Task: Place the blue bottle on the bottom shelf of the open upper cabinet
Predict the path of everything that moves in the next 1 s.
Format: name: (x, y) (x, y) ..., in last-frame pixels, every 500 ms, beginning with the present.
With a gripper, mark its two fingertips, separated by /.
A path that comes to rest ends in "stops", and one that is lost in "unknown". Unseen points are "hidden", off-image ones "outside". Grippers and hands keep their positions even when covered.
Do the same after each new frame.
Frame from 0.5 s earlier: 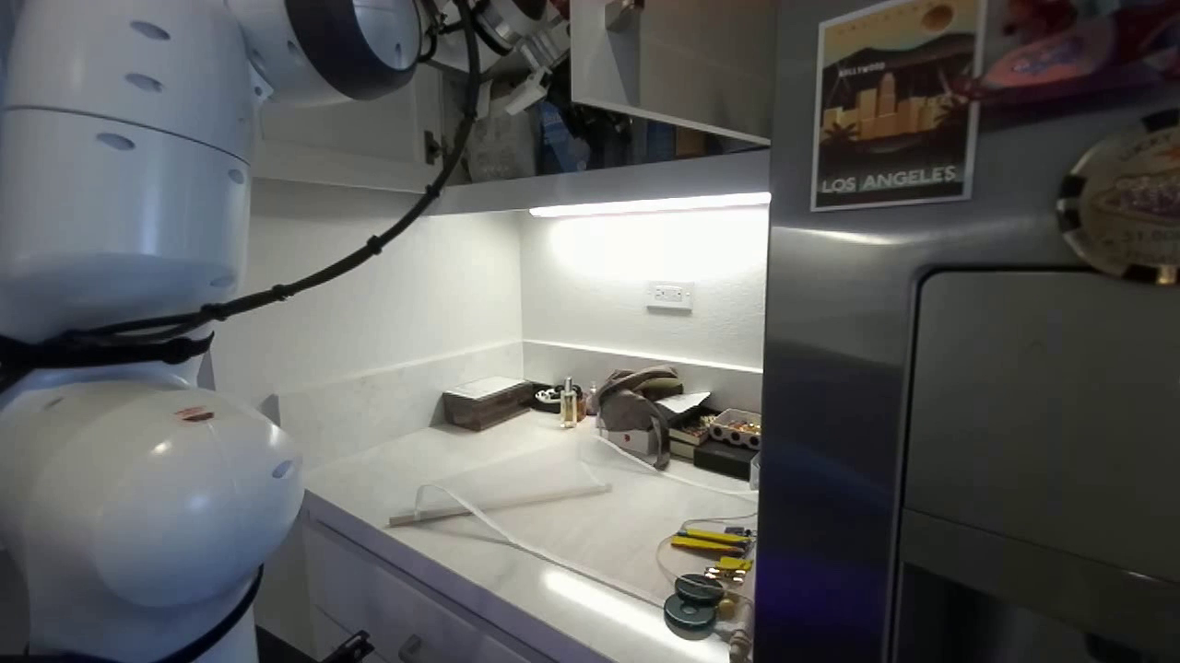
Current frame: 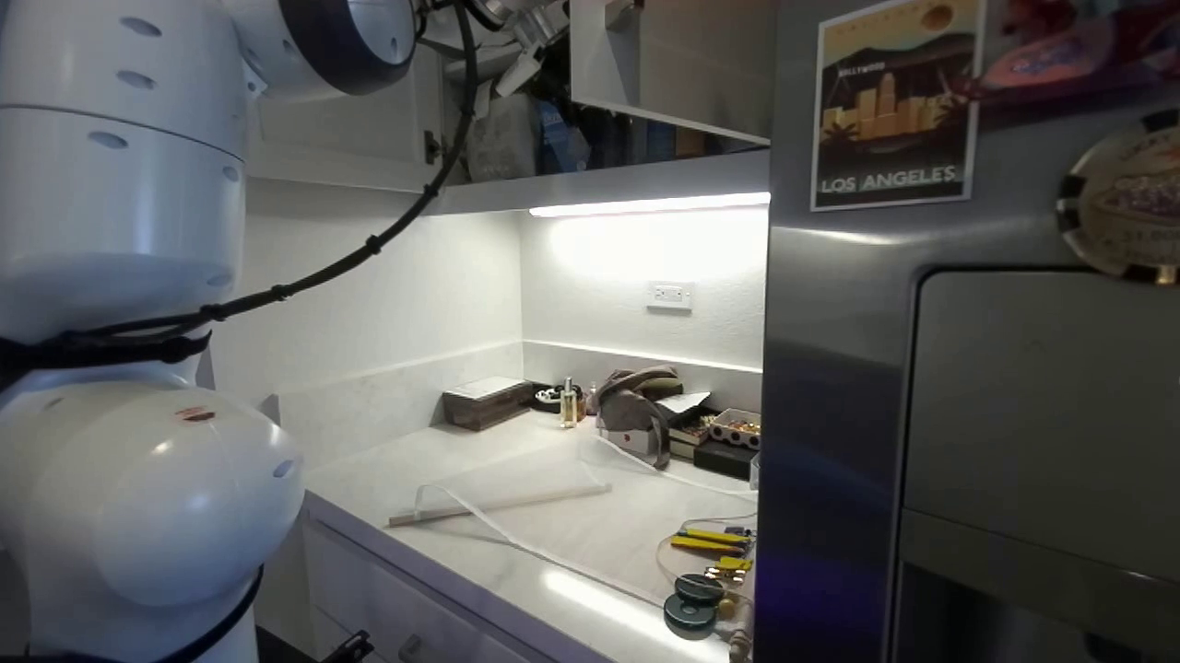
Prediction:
gripper: (622, 130)/(594, 142) (600, 112)/(571, 129) (566, 85)/(535, 110)

